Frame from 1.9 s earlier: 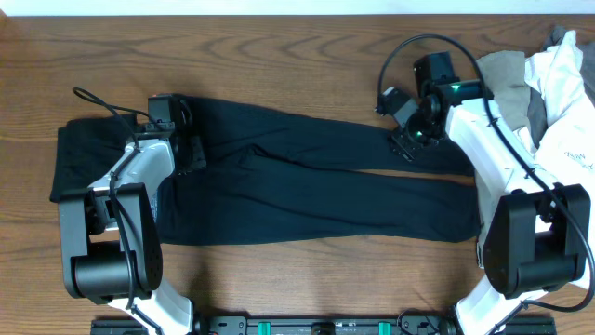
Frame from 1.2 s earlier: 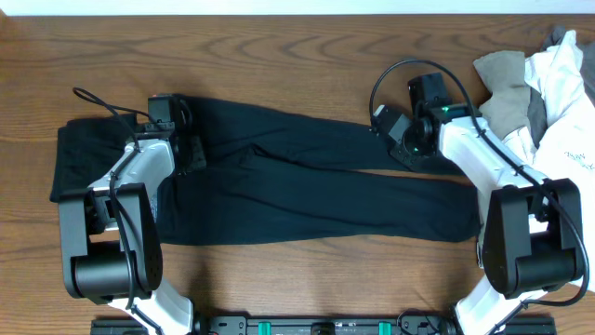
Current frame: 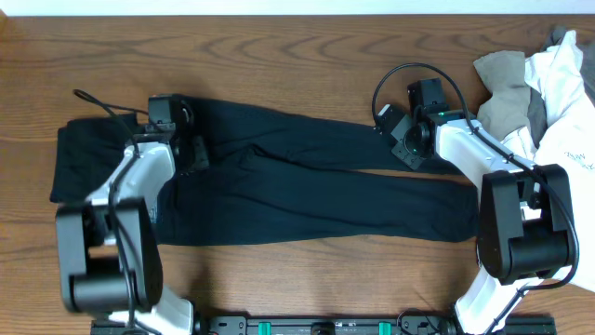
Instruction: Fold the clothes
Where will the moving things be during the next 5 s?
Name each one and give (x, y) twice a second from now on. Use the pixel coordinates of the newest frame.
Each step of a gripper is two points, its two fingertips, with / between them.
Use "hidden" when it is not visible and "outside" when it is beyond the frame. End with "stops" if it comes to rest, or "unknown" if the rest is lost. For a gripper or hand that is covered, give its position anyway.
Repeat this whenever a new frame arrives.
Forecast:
robot's left gripper: (182, 159)/(205, 154) (247, 139)/(270, 141) (273, 148)/(294, 153) (275, 149)/(296, 153) (275, 149)/(296, 153) (275, 149)/(296, 153) (275, 149)/(296, 153) (275, 149)/(296, 153) (275, 149)/(296, 153) (275, 149)/(297, 153) (256, 146)/(293, 156)
robot's right gripper: (403, 149)/(406, 146) (404, 149)/(407, 146) (404, 149)/(407, 145) (408, 144)/(408, 144) (427, 122)/(428, 122) (368, 144)/(368, 144) (333, 137)/(333, 137) (328, 139)/(328, 139) (348, 114)/(348, 114) (373, 122)/(381, 118) (388, 103)/(427, 92)

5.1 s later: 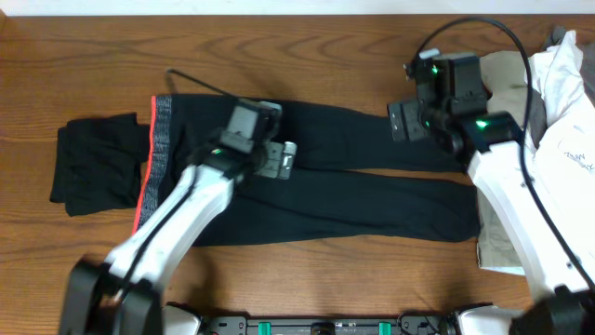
robot's left gripper: (243, 144)/(285, 154) (163, 205)/(209, 189) (147, 251)/(181, 216) (132, 269)/(154, 225) (138, 267)/(152, 231) (146, 257)/(151, 243) (147, 255)/(152, 241) (149, 244)/(150, 243) (158, 238)/(159, 237) stops
robot's right gripper: (392, 115)/(439, 103) (404, 170)/(453, 179) (403, 193)/(450, 207) (403, 194)/(450, 208) (403, 194)/(450, 208) (403, 194)/(450, 208) (403, 194)/(450, 208) (410, 205)/(458, 218) (413, 226)/(456, 249) (436, 225)/(470, 258) (451, 216)/(480, 248)

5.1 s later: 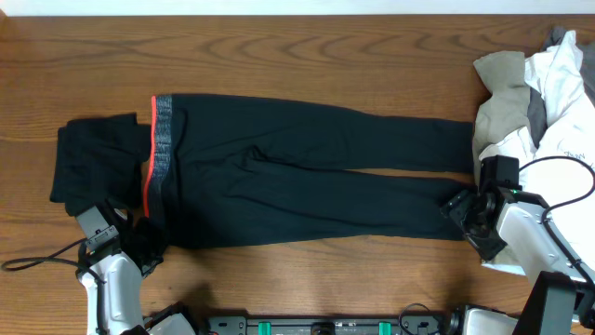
black leggings with red-trimmed waistband: (296, 170) (296, 172) (295, 164) (294, 151) (295, 140) stops
robot's left gripper: (159, 239)/(160, 238) (160, 239)/(160, 238) (146, 225)/(146, 224) (126, 181)/(127, 180) (130, 139)/(131, 139) (143, 117)/(143, 116) (138, 108)/(138, 108) (139, 104)/(140, 103) (147, 97)/(148, 96) stops
robot's right gripper: (451, 214)/(479, 244) (461, 228)/(461, 228) (474, 206)/(474, 206) (484, 180)/(484, 180) (485, 163)/(485, 163) (484, 150)/(484, 150) (493, 157)/(493, 157) (493, 158)/(493, 158) (484, 162)/(484, 162) (481, 149)/(481, 149) (475, 137)/(475, 137)

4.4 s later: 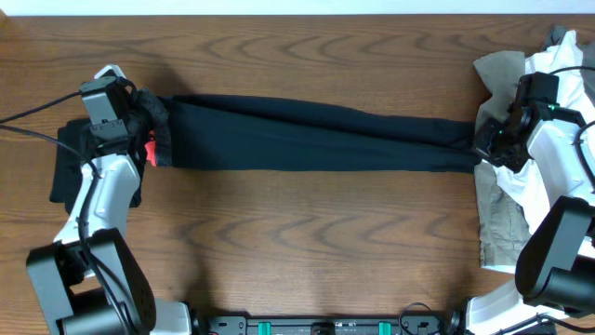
robot's left gripper: (148, 99)/(149, 99) (150, 96)/(150, 96) (149, 97)/(150, 96) (151, 102)/(151, 102) (150, 104)/(151, 104) (150, 104)/(151, 104) (153, 102)/(153, 101) (149, 100)/(150, 100) (136, 108)/(157, 93) (162, 129)/(174, 121) (173, 139)/(184, 132)
robot's right gripper: (483, 152)/(483, 152) (476, 134)/(476, 134) (463, 173)/(463, 173) (481, 171)/(481, 171) (484, 180)/(484, 180) (473, 171)/(473, 171) (470, 150)/(470, 150) (467, 136)/(467, 136) (459, 132)/(475, 141) (446, 132)/(461, 138) (385, 136)/(401, 129)

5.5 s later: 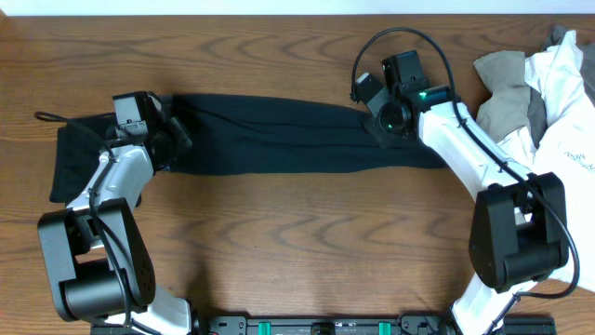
robot's left gripper: (176, 142)/(188, 135) (177, 146)/(188, 138) (177, 147)/(189, 139) (177, 147)/(189, 139) (177, 147)/(189, 139) (177, 148)/(189, 140) (177, 149)/(189, 142) (179, 157)/(191, 149) stops
robot's right gripper: (366, 132)/(378, 120) (373, 144)/(375, 140) (380, 133)/(383, 130) (381, 149)/(390, 136) (387, 134)/(387, 134) (393, 105)/(401, 100) (406, 128)/(414, 126) (449, 139)/(462, 142) (461, 147)/(474, 152) (461, 142)/(473, 147) (463, 145)/(463, 145)

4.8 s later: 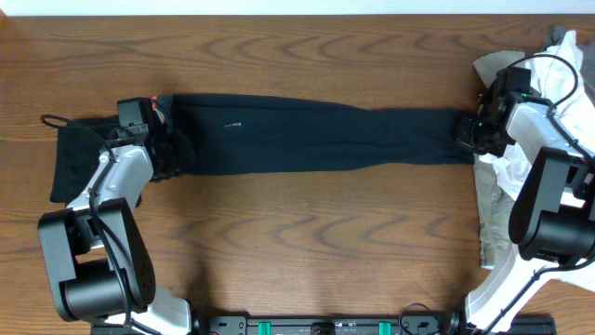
black leggings with red-trimmed waistband: (299, 134) (302, 139) (305, 144) (306, 147) (307, 149) (307, 149) (307, 149) (307, 149) (306, 148) (306, 147) (324, 146)
robot's left gripper: (180, 160)/(192, 152) (180, 160)/(192, 152) (180, 161)/(192, 153) (180, 161)/(192, 154) (180, 162)/(192, 154) (180, 162)/(192, 154) (180, 162)/(192, 154) (180, 162)/(192, 154) (180, 163)/(192, 155) (180, 163)/(192, 155) (194, 159)/(203, 154)
robot's right gripper: (463, 144)/(463, 144) (465, 150)/(465, 150) (478, 160)/(478, 160) (483, 167)/(485, 168) (478, 181)/(481, 183) (474, 170)/(493, 178) (472, 164)/(489, 172) (468, 172)/(476, 176) (456, 166)/(462, 168) (460, 163)/(460, 163) (502, 137)/(502, 137)

